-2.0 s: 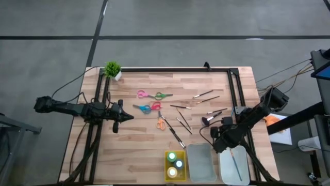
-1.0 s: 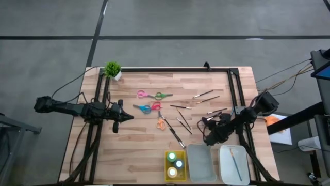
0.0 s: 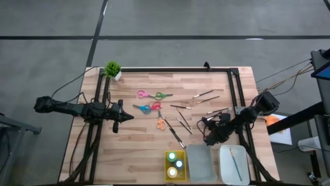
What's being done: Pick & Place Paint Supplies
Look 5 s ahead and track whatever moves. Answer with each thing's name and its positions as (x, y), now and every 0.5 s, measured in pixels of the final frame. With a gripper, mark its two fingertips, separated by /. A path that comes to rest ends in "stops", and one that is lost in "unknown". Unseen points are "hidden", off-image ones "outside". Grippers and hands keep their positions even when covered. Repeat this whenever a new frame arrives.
blue paintbrush with orange bristles: hidden hidden hidden hidden (223, 156) (226, 158) (228, 160) stops
robot's right gripper: (226, 124)/(227, 124) (223, 121)/(224, 121) (217, 121)/(217, 121) (212, 133)/(213, 132) (224, 157)/(224, 157) (232, 171)/(233, 171) (233, 167)/(234, 166) (232, 165)/(233, 165) (229, 166)/(233, 165) (225, 164)/(229, 162) (221, 135)/(224, 133)

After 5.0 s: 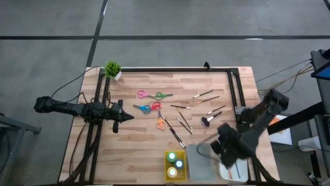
thin black paintbrush: (216, 110) hidden hidden (216, 110) (216, 110) (216, 110) (216, 112) (214, 113) (209, 118) (219, 138) (230, 157)
robot's right gripper: (221, 135)/(224, 133) (209, 115)/(211, 113) (212, 113)/(213, 110) (212, 113)/(212, 110) (211, 112)/(211, 110) (209, 113)/(209, 111) (209, 112)/(209, 112) (208, 110)/(208, 110) (201, 111)/(201, 111) (213, 129)/(214, 129) (227, 148)/(228, 148)

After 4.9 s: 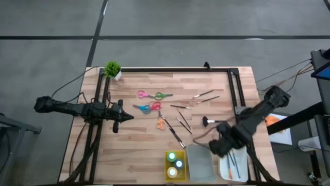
robot's right gripper: (226, 145)/(226, 145) (228, 156)/(228, 156) (228, 154)/(229, 154) (228, 154)/(229, 154) (227, 154)/(229, 154) (224, 141)/(226, 140) (219, 121)/(220, 119) (217, 120)/(218, 118) (215, 122)/(215, 120) stops

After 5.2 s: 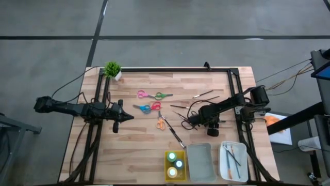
robot's right gripper: (216, 124)/(216, 120) (216, 123)/(216, 122) (215, 123)/(216, 122) (215, 121)/(215, 120) (209, 122)/(210, 121) (222, 144)/(224, 144) (228, 159)/(230, 159) (229, 161)/(231, 161) (227, 161)/(232, 160) (227, 160)/(231, 159) (217, 135)/(221, 133)

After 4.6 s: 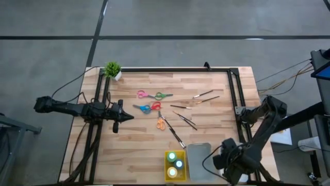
black paintbrush with orange tip: (185, 118) (185, 118) (185, 118) (185, 118) (185, 118) (185, 118) (185, 118) (186, 116) (190, 111) stops
black paintbrush with silver ferrule: (181, 107) (181, 107) (181, 107) (181, 107) (181, 107) (181, 107) (181, 107) (182, 106) (186, 100) stops
robot's right gripper: (226, 156)/(230, 155) (214, 131)/(218, 128) (197, 118)/(200, 115) (193, 128)/(195, 125) (192, 127)/(195, 125) (190, 128)/(193, 125) (190, 128)/(193, 125) (192, 126)/(192, 126) (192, 126)/(192, 126) (193, 124)/(193, 124) (201, 126)/(201, 125)

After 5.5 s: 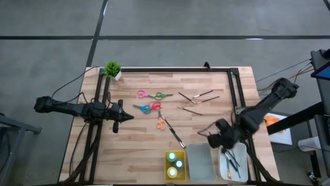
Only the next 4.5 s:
robot's right gripper: (215, 143)/(215, 143) (227, 160)/(228, 160) (232, 165)/(233, 164) (232, 164)/(232, 164) (231, 165)/(233, 164) (229, 163)/(231, 162) (221, 141)/(223, 139) (205, 119)/(206, 117) (194, 108)/(195, 105) (191, 106)/(192, 104)

